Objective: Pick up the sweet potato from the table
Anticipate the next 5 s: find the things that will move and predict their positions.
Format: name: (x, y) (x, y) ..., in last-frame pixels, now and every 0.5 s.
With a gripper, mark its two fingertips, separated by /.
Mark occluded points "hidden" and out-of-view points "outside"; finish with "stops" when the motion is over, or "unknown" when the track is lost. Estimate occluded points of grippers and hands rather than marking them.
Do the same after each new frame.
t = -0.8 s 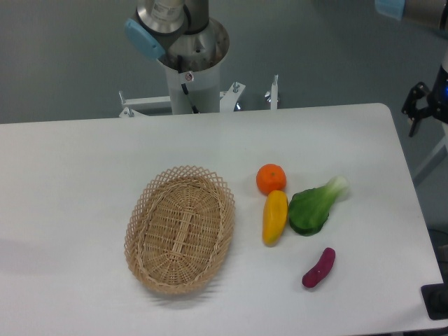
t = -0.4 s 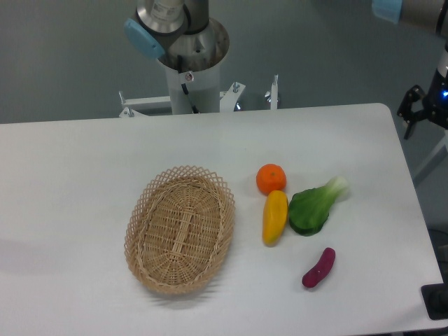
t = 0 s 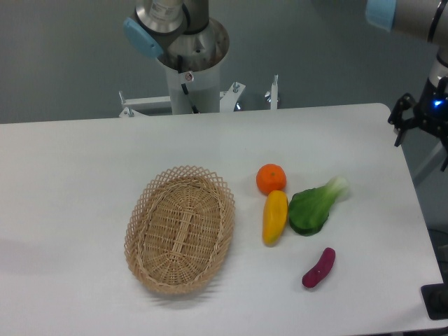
purple sweet potato: (319, 268) (319, 268) (319, 268) (319, 268) (319, 268) (319, 268) (318, 269) (320, 270) (333, 260) (350, 229) (374, 192)
gripper: (443, 166)/(400, 144) (405, 214)/(364, 190) (354, 264)/(315, 242) (334, 265)/(299, 244) (331, 275)/(296, 255) (329, 279)/(295, 259) (326, 281)/(304, 268) (324, 280)/(309, 272) (344, 276)/(327, 268) (353, 241)/(336, 231) (383, 201)/(364, 192)

